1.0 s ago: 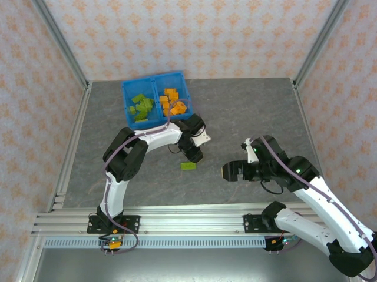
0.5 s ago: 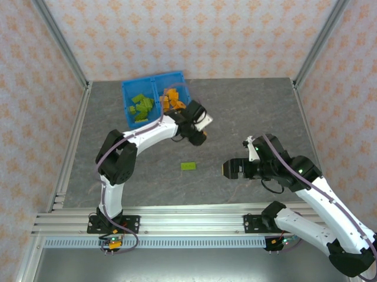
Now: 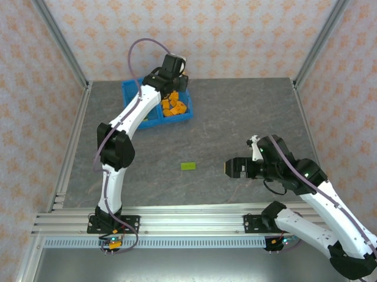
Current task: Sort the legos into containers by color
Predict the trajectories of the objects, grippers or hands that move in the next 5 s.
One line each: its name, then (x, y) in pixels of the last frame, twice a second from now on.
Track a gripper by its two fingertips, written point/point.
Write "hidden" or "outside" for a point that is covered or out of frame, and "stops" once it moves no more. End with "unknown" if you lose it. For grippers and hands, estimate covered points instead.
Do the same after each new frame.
green rectangular lego brick: (188, 166) (188, 166) (188, 166) (188, 166) hidden (184, 167) hidden hidden (110, 130) (101, 126) hidden
orange lego brick: (183, 76) hidden (170, 103) stops
robot's left gripper: (175, 80)/(183, 81) (168, 90)/(177, 90) (165, 81)/(176, 80) (147, 117)/(160, 132) (147, 165)/(151, 190) (149, 168)/(151, 194) (150, 160)/(157, 185) (111, 146)/(135, 159) (114, 146)/(137, 159) (104, 143)/(129, 146) (88, 132)/(107, 123)
robot's right gripper: (227, 167)/(247, 166) (229, 166)/(249, 166) (225, 163)/(245, 164) (197, 165)/(217, 167) (179, 167)/(200, 167) (180, 167)/(192, 166) (180, 151)/(193, 152) (141, 128)/(152, 129) (133, 115)/(142, 118) (140, 119)/(155, 120) (196, 129)/(218, 128)

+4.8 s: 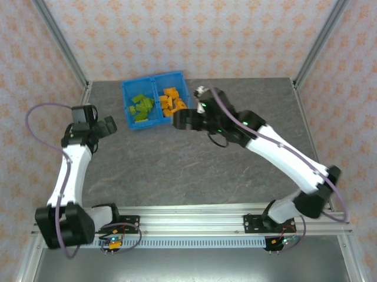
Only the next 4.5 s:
green rectangular lego brick: hidden (101, 126) (102, 126) (102, 126) (121, 88) hidden (151, 116) stops
robot's left gripper: (87, 132)/(109, 124) (93, 132)/(107, 124) (98, 129)/(107, 125) (99, 129)/(103, 127) (117, 93)/(122, 91) (140, 108)/(146, 107) (142, 106)/(154, 104) (116, 106)/(136, 103) (104, 142)/(128, 141) (111, 140)/(133, 139)
robot's right gripper: (175, 118)/(196, 118) (206, 136)/(228, 134) (202, 137)/(224, 136) (202, 136)/(224, 135) (203, 132)/(224, 134) (207, 136)/(228, 139) (208, 135)/(229, 138) (252, 136)/(277, 143) (277, 138)/(296, 150) (261, 130)/(280, 137)

